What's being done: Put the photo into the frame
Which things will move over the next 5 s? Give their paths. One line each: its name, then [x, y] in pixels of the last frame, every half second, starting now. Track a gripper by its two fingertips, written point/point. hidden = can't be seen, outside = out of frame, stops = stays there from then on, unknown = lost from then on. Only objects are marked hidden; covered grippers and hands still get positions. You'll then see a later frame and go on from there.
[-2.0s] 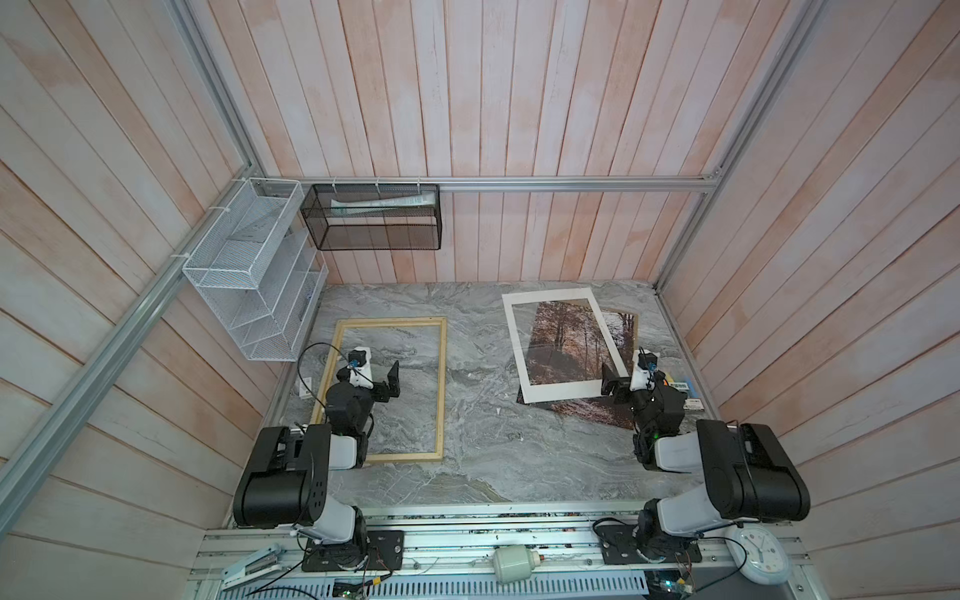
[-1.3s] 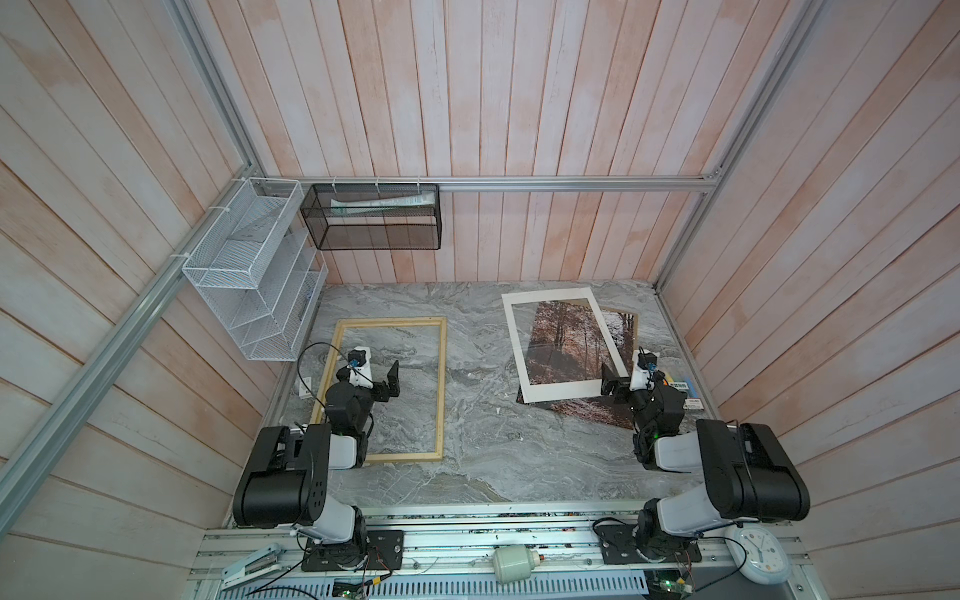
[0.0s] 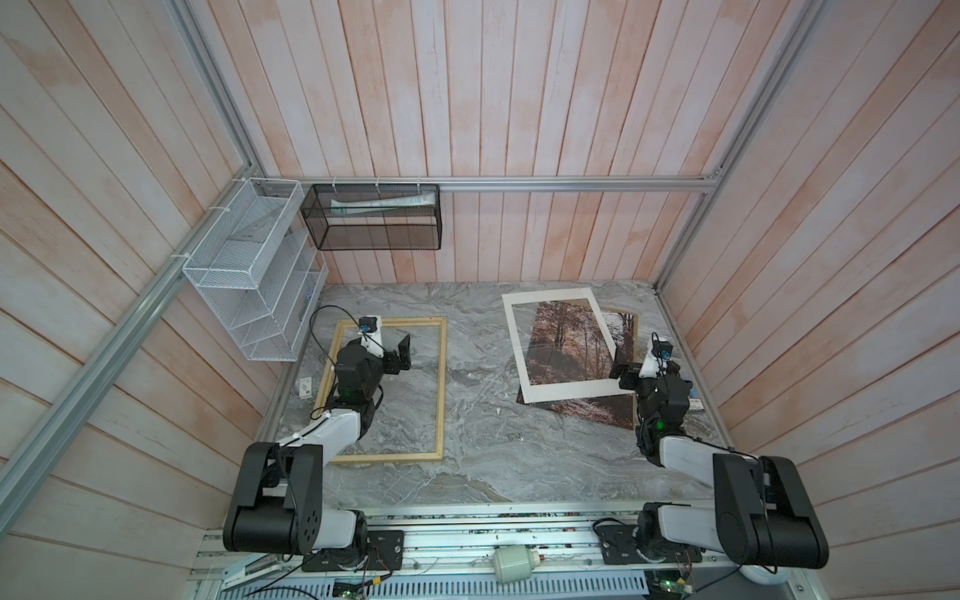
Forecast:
robot's left gripper: [372, 335]/[407, 337] [401, 318]/[432, 316] [464, 342]/[491, 333] [496, 365]/[520, 355] [501, 366]/[523, 355] [504, 365]/[526, 354] [507, 363]/[529, 353] [508, 364]/[530, 353] [509, 362]/[530, 351] [511, 357]/[532, 347] [514, 353]/[530, 343]
robot's right gripper: [620, 348]/[657, 352] [643, 336]/[683, 348] [619, 309]/[650, 314] [610, 337]/[628, 343] [609, 348]/[625, 356] [610, 349]/[625, 357] [607, 351]/[619, 357] stops

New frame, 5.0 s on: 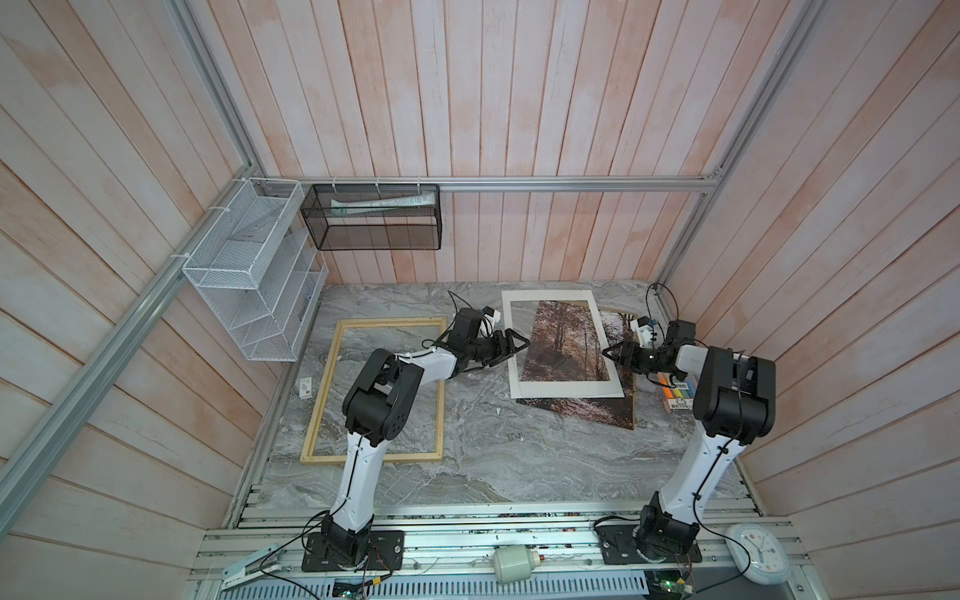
clear plastic sheet: [558, 340] [555, 340] [555, 340] [556, 340] [558, 339] [559, 325] [549, 328] [544, 330] [539, 332] [532, 333] [528, 335]
robot's left gripper: [514, 353]/[530, 343] [519, 351]/[529, 345] [521, 350]/[525, 347] [522, 348]/[522, 348] [526, 346]/[527, 346] [519, 329]/[519, 329] [513, 340]/[513, 340] [504, 344]/[504, 344] [495, 346]/[495, 346] [486, 349]/[487, 349] [482, 349]/[482, 349]
robot's right gripper: [603, 353]/[612, 358] [599, 354]/[607, 359] [599, 354]/[608, 359] [599, 354]/[608, 359] [606, 352]/[616, 359] [613, 330]/[623, 339] [592, 326]/[596, 334] [588, 331]/[587, 336] [585, 334]/[584, 336] [578, 341]/[577, 341] [575, 342]/[575, 342]

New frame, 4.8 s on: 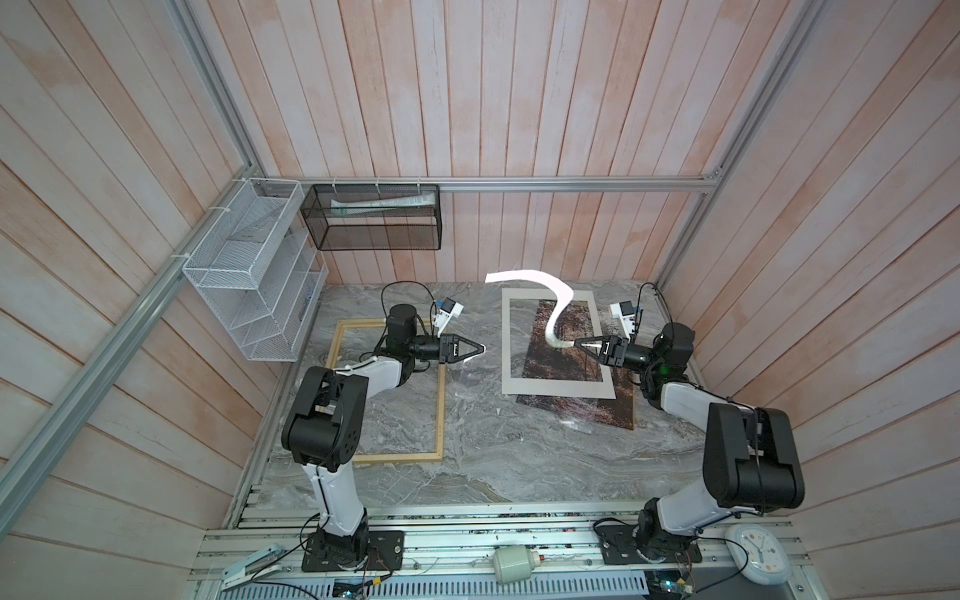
light wooden picture frame: [382, 387] [382, 387] [386, 386] [389, 385] [399, 380] [423, 372] [432, 372] stops
clear plastic sheet: [530, 334] [525, 336] [532, 337] [539, 338] [544, 339] [545, 336] [534, 338] [497, 349] [460, 361] [439, 364] [434, 364]
robot's left gripper: [483, 349]/[483, 349] [471, 342]/[475, 342] [445, 349]/[459, 344] [441, 368]/[452, 366] [454, 363]/[460, 360] [475, 351]/[481, 348] [481, 349]/[488, 345] [407, 340]/[417, 333] [368, 382]/[378, 374] stops
robot's right gripper: [576, 342]/[575, 342] [575, 340]/[575, 340] [586, 322]/[586, 322] [588, 325]/[588, 325] [588, 326]/[588, 326] [589, 326]/[589, 326] [582, 329]/[582, 329] [548, 343]/[548, 343] [501, 354]/[501, 354] [476, 351]/[476, 351] [468, 351]/[468, 351]

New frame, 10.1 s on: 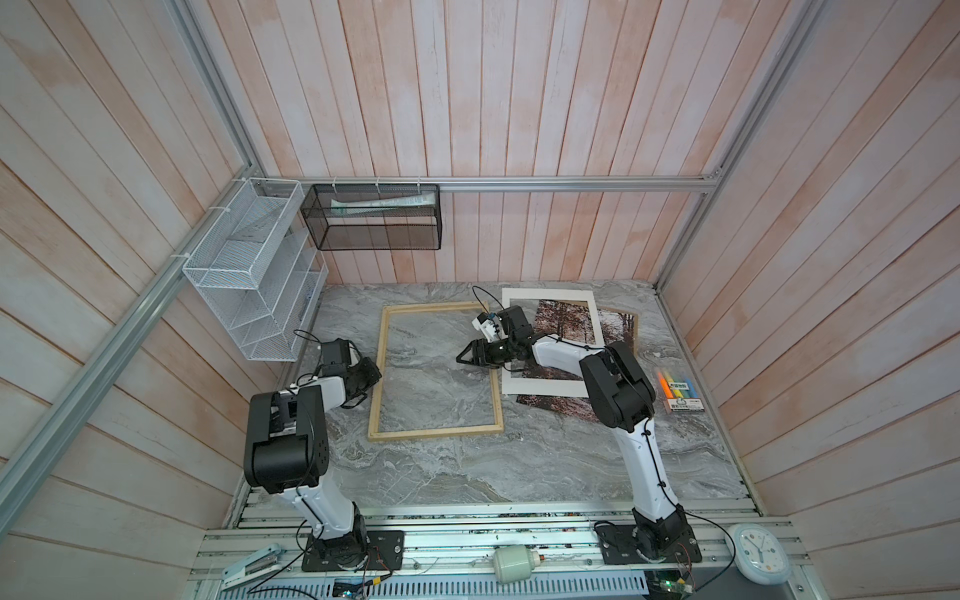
robot's right gripper: [456, 360]/[468, 362] [457, 362]/[471, 363] [459, 362]/[474, 362] [461, 363]/[477, 362] [460, 361]/[477, 359] [462, 361]/[479, 358] [462, 362]/[485, 357] stops

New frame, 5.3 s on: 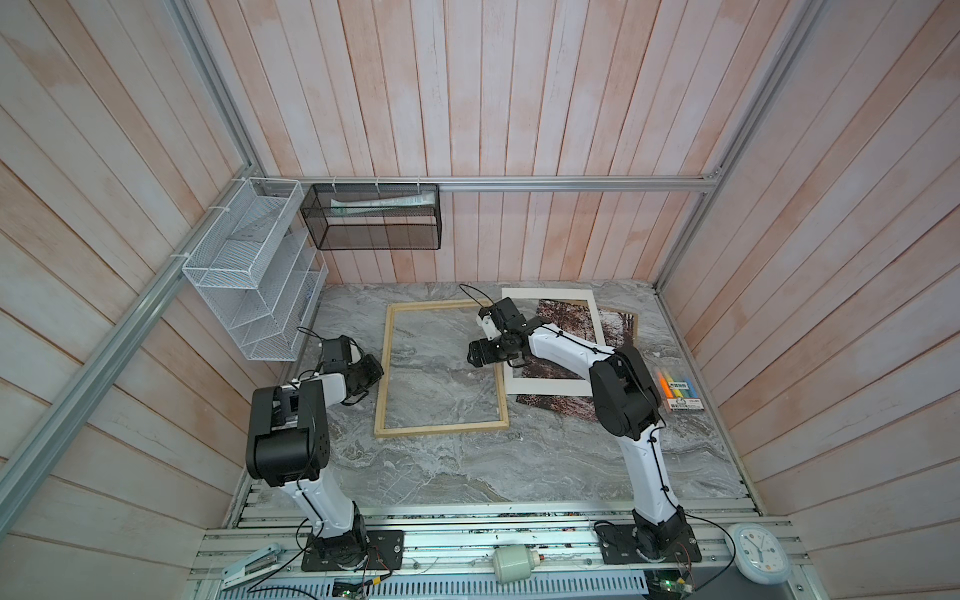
robot's right gripper: [468, 360]/[492, 354] [469, 360]/[493, 354] [470, 356]/[494, 350] [473, 358]/[496, 351] [486, 362]/[508, 357] [483, 369]/[502, 365] [472, 405]/[494, 399] [473, 411]/[495, 406] [474, 380]/[498, 375] [482, 316]/[505, 314] [467, 308]/[489, 305]

